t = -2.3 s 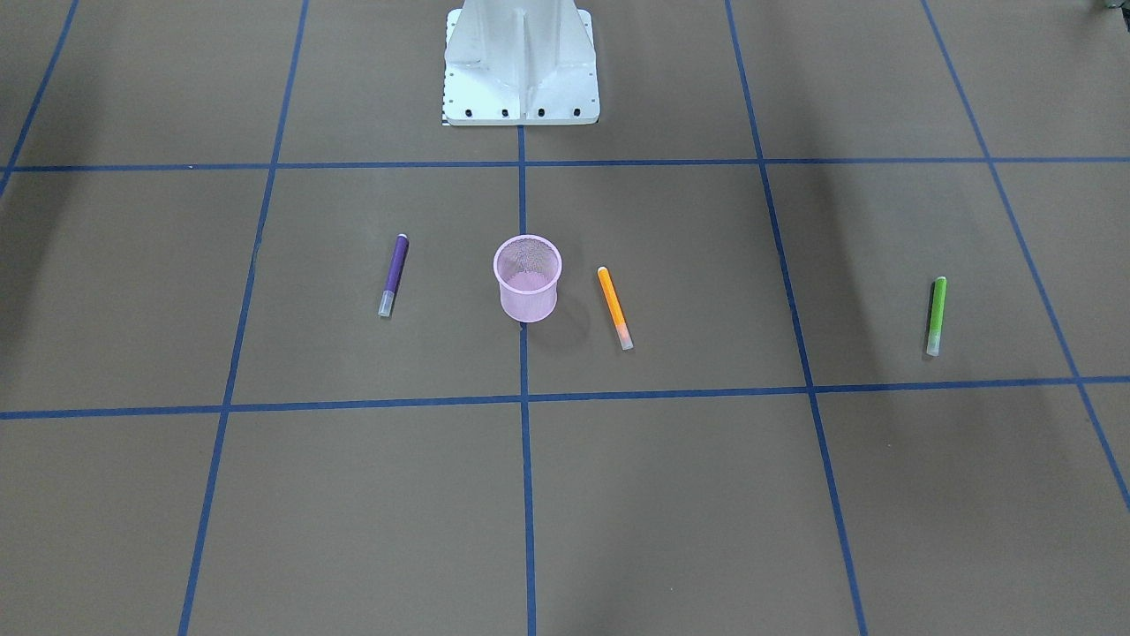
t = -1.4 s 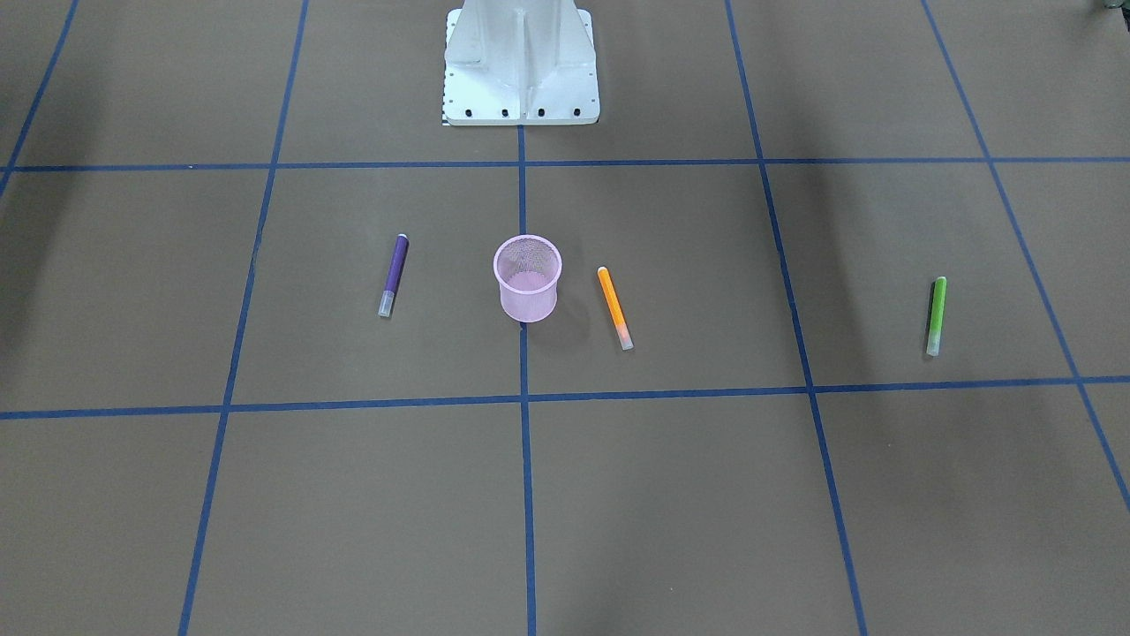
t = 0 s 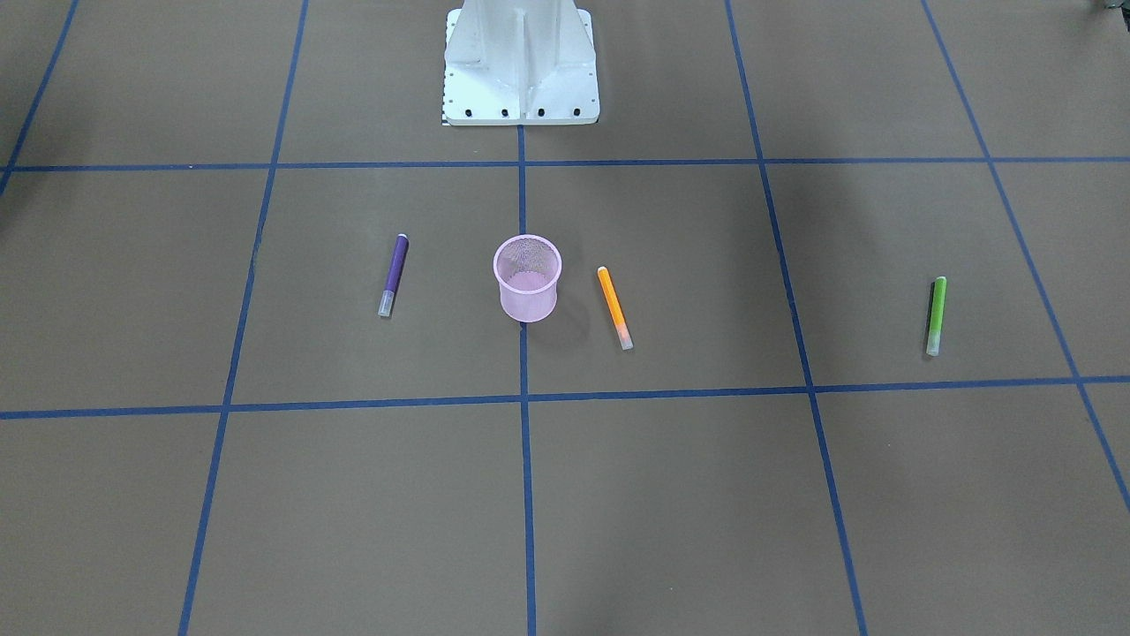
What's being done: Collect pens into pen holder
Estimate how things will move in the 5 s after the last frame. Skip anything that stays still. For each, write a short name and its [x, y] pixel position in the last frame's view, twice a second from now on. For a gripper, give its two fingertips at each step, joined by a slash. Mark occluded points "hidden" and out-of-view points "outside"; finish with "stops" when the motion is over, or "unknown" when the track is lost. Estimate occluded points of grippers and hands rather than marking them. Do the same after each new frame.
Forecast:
yellow highlighter pen: hidden hidden hidden hidden hidden hidden hidden hidden hidden [164, 300] [269, 280]
robot's left gripper: outside outside outside outside outside outside outside outside outside outside outside/[1104, 259]
robot's right gripper: outside outside outside outside outside outside outside outside outside [118, 311]/[103, 320] [349, 287]/[335, 296]

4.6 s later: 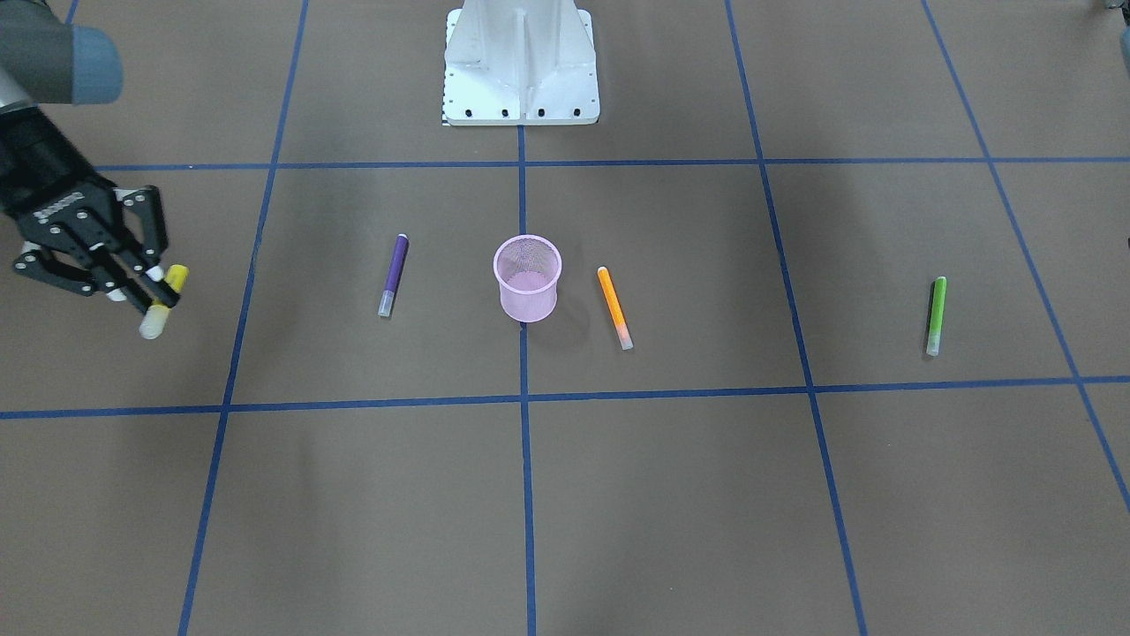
yellow highlighter pen: [164, 300] [304, 274] [444, 247] [518, 248] [534, 268] [531, 277] stops
green highlighter pen: [936, 316] [936, 316] [936, 316] [936, 316] [936, 316] [936, 316] [936, 316] [936, 316] [936, 316] [922, 314] [898, 311]
robot's left gripper: outside outside/[1092, 263] outside/[1071, 271] outside/[1071, 273] outside/[1071, 273] outside/[1056, 275] [1059, 312]/[988, 288] [1002, 335]/[937, 316] [970, 350]/[912, 330] [933, 346]/[914, 338] [921, 340]/[911, 336]
robot's right gripper: [172, 307]/[157, 316] [399, 273]/[385, 281] [513, 243]/[501, 250] [530, 255]/[518, 260] [551, 251]/[524, 263] [569, 234]/[504, 265] [506, 289]/[434, 311] [367, 318]/[287, 332] [266, 320]/[181, 336] [257, 320]/[172, 336] [257, 320]/[171, 336]

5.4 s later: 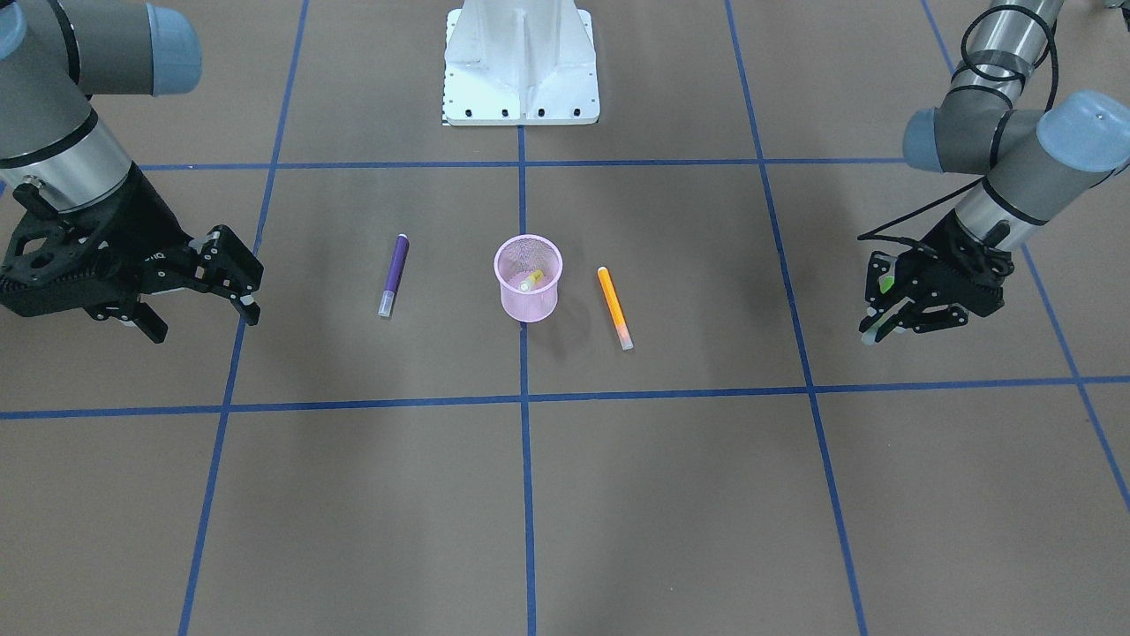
green highlighter pen: [878, 307] [822, 320] [680, 276] [530, 226] [531, 256] [527, 273] stops
robot's left gripper: [873, 338]/[863, 331] [771, 331]/[761, 321] [575, 264]/[567, 252] [520, 228]/[513, 216] [523, 255]/[516, 244] [529, 283]/[504, 248] [550, 299]/[504, 240] [610, 339]/[555, 289] [773, 353]/[709, 308] [860, 335]/[795, 289] [862, 317]/[797, 268]
robot's right gripper: [254, 320]/[168, 336] [253, 322]/[167, 338] [254, 322]/[168, 339] [255, 322]/[169, 339] [257, 321]/[171, 338] [257, 321]/[172, 338] [277, 317]/[194, 330] [309, 314]/[232, 318] [363, 299]/[295, 296] [397, 291]/[338, 284] [409, 279]/[364, 273]

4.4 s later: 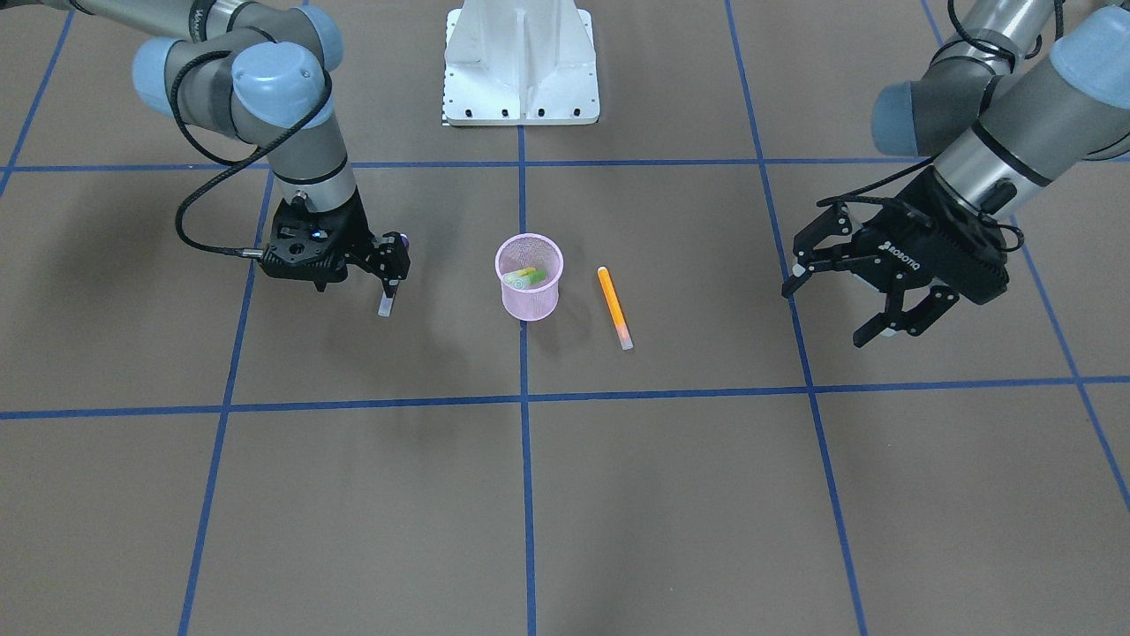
purple highlighter pen: [394, 276] [394, 276] [394, 276] [395, 278] [400, 286] [410, 298] [455, 271] [492, 256] [513, 262] [533, 269] [539, 270]
robot's left gripper: [852, 340]/[787, 295] [863, 322]/[797, 274] [864, 307]/[798, 257] [867, 302]/[801, 253] [869, 303]/[804, 255] [853, 302]/[791, 256] [821, 309]/[763, 266] [819, 318]/[761, 276] [819, 318]/[761, 276] [812, 316]/[754, 275] [768, 314]/[709, 291]
robot's right gripper: [390, 293]/[327, 287] [407, 282]/[359, 275] [406, 279]/[370, 274] [400, 279]/[385, 277] [401, 280]/[390, 279] [418, 299]/[406, 298] [464, 283]/[450, 283] [510, 255]/[497, 255] [524, 260]/[505, 260] [551, 240]/[487, 243] [504, 278]/[430, 279]

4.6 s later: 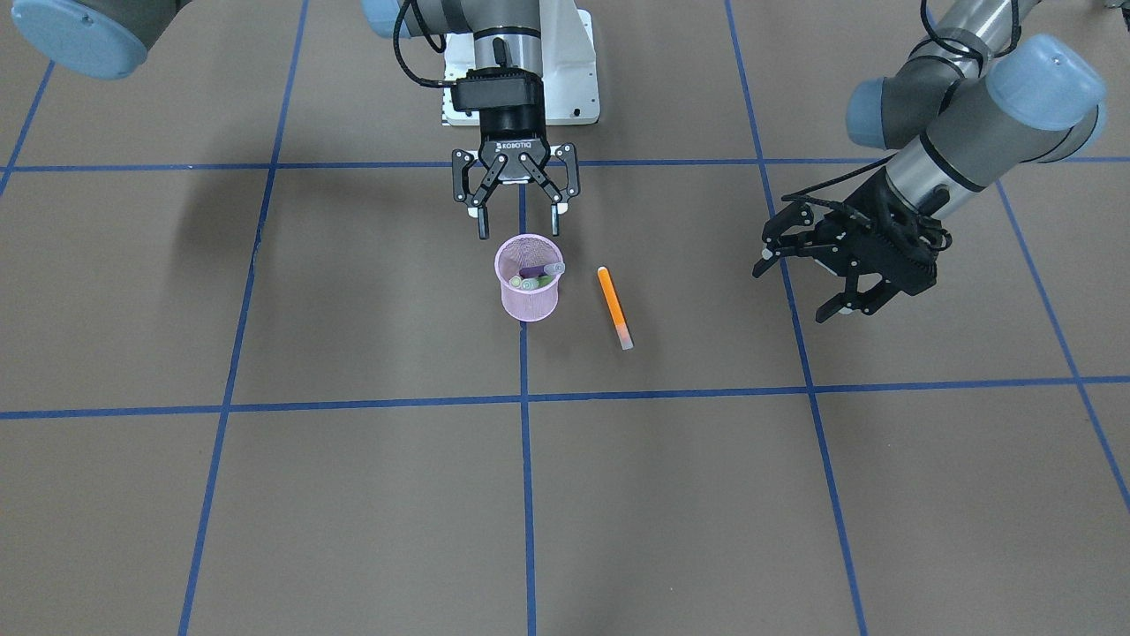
orange highlighter pen: [614, 307] [614, 307] [614, 307] [615, 307] [617, 307] [618, 307] [617, 306] [597, 294] [539, 263] [517, 256] [521, 269]
robot's left gripper: [803, 314]/[746, 275] [754, 314]/[695, 297] [676, 306]/[616, 313] [652, 316]/[601, 326] [641, 319]/[609, 326] [634, 321]/[614, 325] [629, 323]/[618, 325] [609, 304]/[596, 303] [538, 270]/[525, 264] [499, 255]/[486, 246] [504, 290]/[493, 281]
robot's right gripper: [552, 238]/[480, 242] [476, 291]/[401, 290] [343, 320]/[259, 323] [260, 329]/[170, 338] [239, 333]/[147, 343] [232, 334]/[140, 344] [228, 334]/[136, 344] [216, 334]/[124, 343] [184, 335]/[89, 347] [172, 335]/[76, 348] [170, 335]/[75, 348]

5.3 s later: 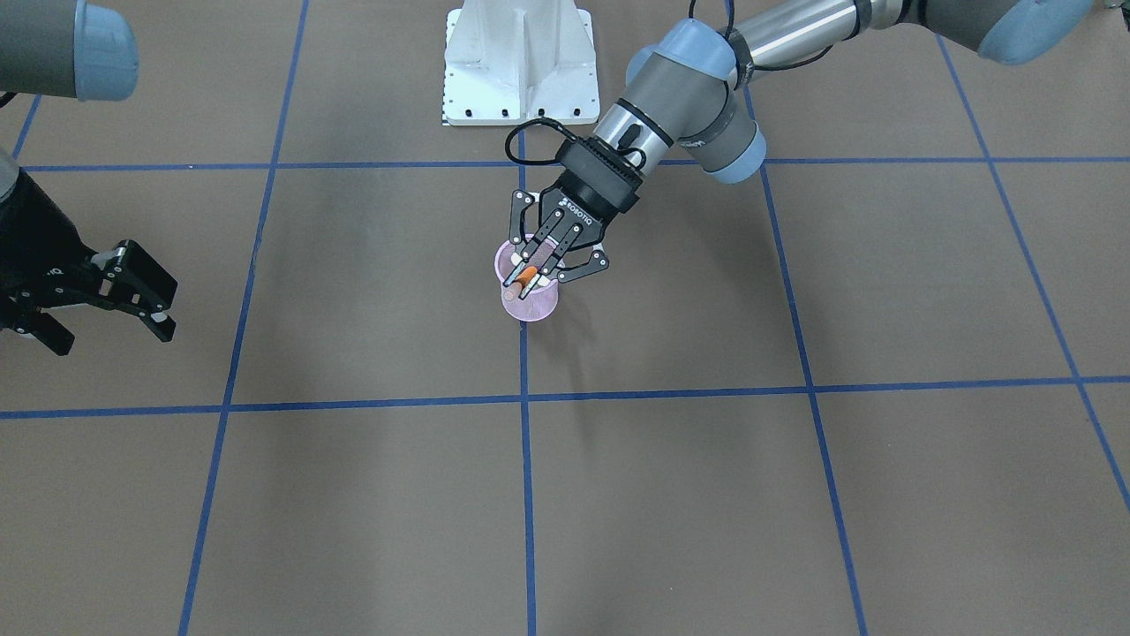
robot's left gripper: [518, 297]/[507, 288] [518, 285]/[508, 276] [514, 277]/[496, 261] [551, 289]/[497, 243] [663, 322]/[604, 286] [853, 338]/[788, 307] [1081, 324]/[1006, 293] outside outside outside outside
robot's right gripper: [169, 335]/[74, 347] [169, 335]/[74, 347] [169, 335]/[74, 347] [132, 342]/[33, 357] outside outside outside outside stops

